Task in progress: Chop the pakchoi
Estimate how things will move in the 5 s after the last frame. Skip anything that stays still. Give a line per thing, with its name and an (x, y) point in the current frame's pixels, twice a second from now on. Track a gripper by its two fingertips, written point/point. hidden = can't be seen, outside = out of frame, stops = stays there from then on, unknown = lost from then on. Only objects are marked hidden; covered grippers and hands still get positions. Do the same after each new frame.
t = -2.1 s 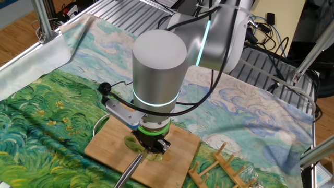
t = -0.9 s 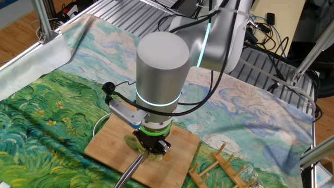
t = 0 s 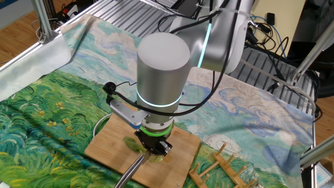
steel kitchen knife: (145, 156) (144, 156) (146, 152) (148, 152) (149, 151) (149, 151) (152, 147) (150, 147) (147, 147) (145, 147) (142, 147)
gripper: (153, 153)/(153, 152) (153, 153)/(153, 153) (155, 149)/(154, 149) (156, 148)/(155, 148) (157, 149)/(156, 149) (158, 148)/(157, 148) (159, 146)/(159, 146) (158, 147)/(158, 147) (153, 144)/(153, 144) (149, 145)/(149, 145) (149, 145)/(149, 145)

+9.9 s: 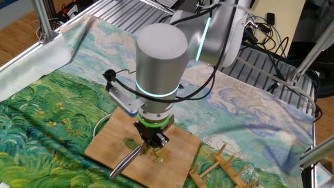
steel kitchen knife: (143, 146) (143, 147) (144, 148) (145, 148) (145, 147) (144, 144) (139, 144) (135, 145) stops
gripper: (151, 145)/(150, 145) (150, 147)/(150, 147) (153, 145)/(153, 145) (154, 145)/(154, 145) (155, 143)/(154, 143) (154, 139)/(154, 139) (148, 141)/(148, 141) (144, 142)/(143, 142) (142, 143)/(142, 142) (141, 146)/(141, 146) (141, 147)/(141, 147)

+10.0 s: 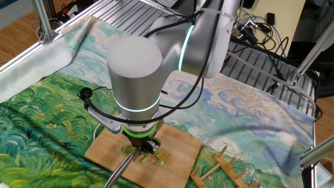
steel kitchen knife: (134, 154) (136, 152) (137, 149) (137, 149) (137, 152) (139, 148) (137, 151) (135, 151) (133, 151) (130, 152) (127, 152)
gripper: (143, 150)/(143, 150) (144, 150)/(144, 149) (145, 147)/(145, 146) (145, 146)/(144, 146) (145, 148)/(144, 148) (146, 146)/(146, 145) (146, 147)/(145, 147) (143, 150)/(143, 150) (143, 148)/(142, 148) (139, 146)/(139, 146) (134, 147)/(133, 147)

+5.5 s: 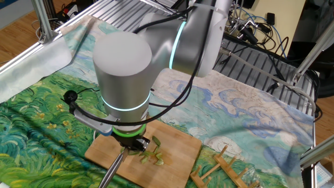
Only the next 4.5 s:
steel kitchen knife: (124, 153) (125, 155) (126, 155) (128, 152) (133, 147) (128, 154) (129, 152) (130, 152) (132, 149) (131, 148)
gripper: (132, 149)/(131, 149) (132, 149)/(132, 149) (133, 152)/(132, 152) (136, 149)/(136, 149) (138, 147)/(137, 147) (136, 150)/(135, 150) (138, 147)/(138, 147) (138, 148)/(138, 148) (140, 145)/(139, 145) (140, 144)/(139, 143)

